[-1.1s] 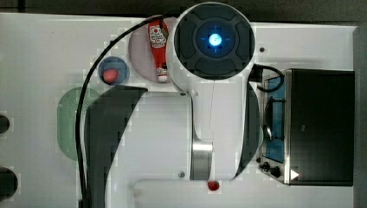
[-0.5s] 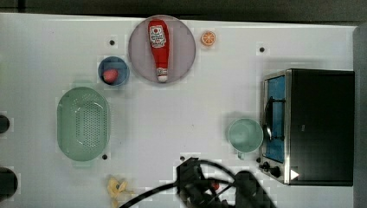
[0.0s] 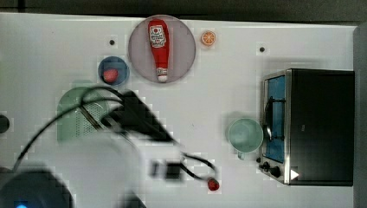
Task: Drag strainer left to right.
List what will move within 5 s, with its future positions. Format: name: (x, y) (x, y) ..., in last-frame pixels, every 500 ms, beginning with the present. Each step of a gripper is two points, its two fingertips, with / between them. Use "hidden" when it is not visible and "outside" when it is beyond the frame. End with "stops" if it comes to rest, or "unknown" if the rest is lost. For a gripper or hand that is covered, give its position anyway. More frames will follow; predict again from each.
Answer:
green oval strainer: (83, 124) (83, 124) (83, 124) (83, 124) (86, 121) (91, 119) (99, 118) (116, 120) (143, 121) (172, 122) (197, 123)
gripper: (155, 153)/(129, 120) (86, 149)/(71, 123) (62, 145)/(55, 117) (84, 140)/(83, 117) (100, 139)/(99, 116) (105, 136)/(104, 113) (120, 132)/(121, 109) (135, 132)/(138, 109) (156, 134)/(158, 111) (186, 133)/(188, 110) (215, 134)/(218, 111)

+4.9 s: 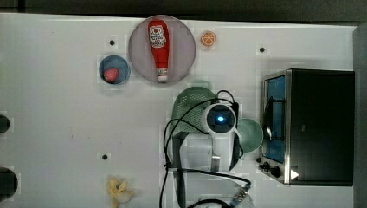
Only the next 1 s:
green oval strainer: (196, 123) (201, 123) (205, 123)
gripper: (209, 134)/(212, 111) (218, 134)/(220, 112) (209, 142)/(205, 119)

